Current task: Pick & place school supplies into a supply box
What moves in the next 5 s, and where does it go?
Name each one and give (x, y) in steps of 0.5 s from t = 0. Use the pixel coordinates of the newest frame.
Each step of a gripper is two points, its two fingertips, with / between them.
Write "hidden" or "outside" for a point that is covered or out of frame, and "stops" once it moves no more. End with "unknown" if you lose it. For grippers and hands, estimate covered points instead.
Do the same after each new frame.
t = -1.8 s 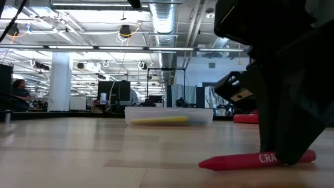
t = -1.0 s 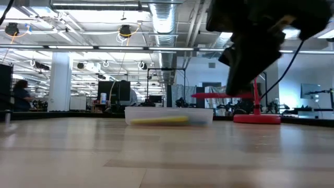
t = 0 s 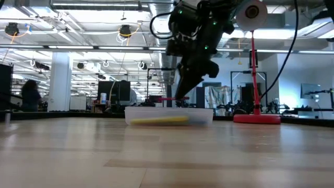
robot's right gripper: (177, 97)/(177, 97) (178, 100)/(177, 100) (189, 81)/(185, 82) (247, 32)/(230, 40) outside/(299, 13) outside outside outside outside outside outside/(305, 106)

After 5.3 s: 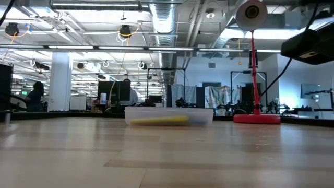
dark green crayon: hidden (332, 147) (331, 146) (327, 145) (323, 144) (260, 132) (196, 86) (175, 85) hidden hidden hidden
robot's left gripper: outside outside outside outside (101, 14)/(100, 8) (84, 18)/(82, 10) (80, 32)/(79, 24) (79, 35)/(79, 28) stops
robot's right gripper: outside outside outside outside (327, 151)/(326, 151) (268, 136)/(268, 136) (197, 89)/(197, 89) (175, 86)/(175, 86) (169, 101)/(169, 101) (168, 101)/(168, 100) (169, 107)/(170, 107)

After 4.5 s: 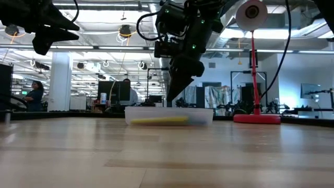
translucent supply box with pink lid: (169, 116) (169, 116) (169, 116) (181, 118) (193, 120) (202, 121) (206, 122) stops
yellow marker: (159, 121) (159, 121) (159, 121) (169, 124) (178, 127) (185, 130) (188, 131) stops
robot's left gripper: (79, 37)/(79, 30) (79, 38)/(79, 30) (79, 38)/(79, 30) (79, 38)/(79, 30) (79, 38)/(79, 31) (80, 39)/(80, 32) (83, 51)/(85, 45) (107, 75)/(109, 70) (127, 99)/(130, 95) (135, 107)/(139, 104) (134, 115)/(137, 112)
robot's right gripper: (168, 101)/(168, 100) (169, 107)/(170, 107) (170, 110)/(170, 110) (176, 112)/(176, 112) (192, 113)/(192, 113) (207, 100)/(207, 100) (187, 72)/(187, 72) (249, 85)/(249, 85) (314, 129)/(314, 129) (307, 148)/(307, 148) (289, 145)/(289, 145)

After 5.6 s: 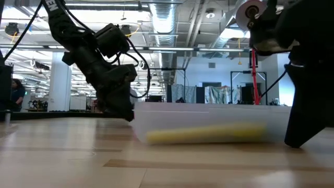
translucent supply box with pink lid: (215, 123) (213, 122) (212, 122) (212, 122) (211, 123) (204, 123) (189, 122) (168, 121) (154, 121) (147, 120) (141, 117)
yellow marker: (206, 134) (207, 133) (208, 133) (210, 133) (215, 134) (219, 135) (219, 134) (209, 132) (208, 132) (210, 132) hidden
robot's left gripper: (133, 120)/(136, 117) (123, 126)/(125, 125) (138, 115)/(141, 114) (150, 120)/(152, 118) (144, 125)/(147, 124) (137, 126)/(139, 125) (119, 127)/(121, 126) (99, 125)/(100, 124) (94, 126)/(95, 125) (88, 125)/(90, 124) (75, 126)/(78, 123)
robot's right gripper: (284, 145)/(284, 145) (275, 140)/(275, 140) (275, 141)/(275, 141) (287, 145)/(287, 145) (282, 148)/(282, 148) (271, 146)/(271, 146) (258, 142)/(258, 142) (235, 138)/(235, 138) (225, 138)/(225, 138) (222, 137)/(222, 137) (217, 137)/(217, 137)

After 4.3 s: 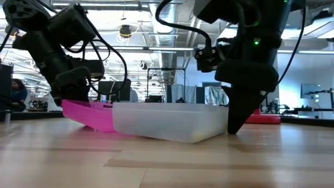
translucent supply box with pink lid: (150, 121) (143, 118) (137, 115) (131, 114) (129, 114) (130, 113) (131, 113) (133, 113) (137, 106) (140, 101) (139, 97)
robot's left gripper: (90, 126)/(92, 125) (81, 125)/(83, 124) (69, 125)/(73, 122) (63, 125)/(68, 121) (68, 124)/(73, 122) (67, 125)/(72, 123) (66, 125)/(71, 123) (69, 125)/(74, 122) (73, 119)/(78, 116) (88, 91)/(92, 87) (96, 88)/(99, 83)
robot's right gripper: (223, 137)/(223, 137) (220, 137)/(220, 137) (211, 133)/(211, 133) (201, 130)/(201, 130) (201, 130)/(201, 130) (202, 130)/(202, 130) (207, 129)/(207, 129) (210, 128)/(210, 128) (210, 128)/(210, 128) (208, 128)/(208, 128) (197, 125)/(197, 125)

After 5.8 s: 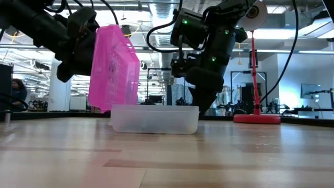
translucent supply box with pink lid: (139, 91) (139, 91) (139, 91) (139, 91) (139, 91) (139, 91) (144, 99) (150, 107) (151, 111) stops
robot's left gripper: (111, 76)/(115, 70) (112, 75)/(116, 69) (116, 72)/(120, 66) (116, 72)/(119, 66) (115, 73)/(119, 66) (117, 73)/(121, 67) (124, 67)/(128, 60) (138, 82)/(141, 74) (141, 81)/(144, 74) (135, 88)/(139, 82) (132, 94)/(136, 89)
robot's right gripper: (192, 123)/(192, 123) (191, 123)/(191, 123) (190, 123)/(190, 123) (189, 122)/(189, 122) (193, 123)/(193, 123) (196, 92)/(196, 92) (191, 61)/(191, 61) (176, 49)/(176, 49) (173, 96)/(173, 96) (170, 100)/(170, 100) (176, 102)/(176, 102)

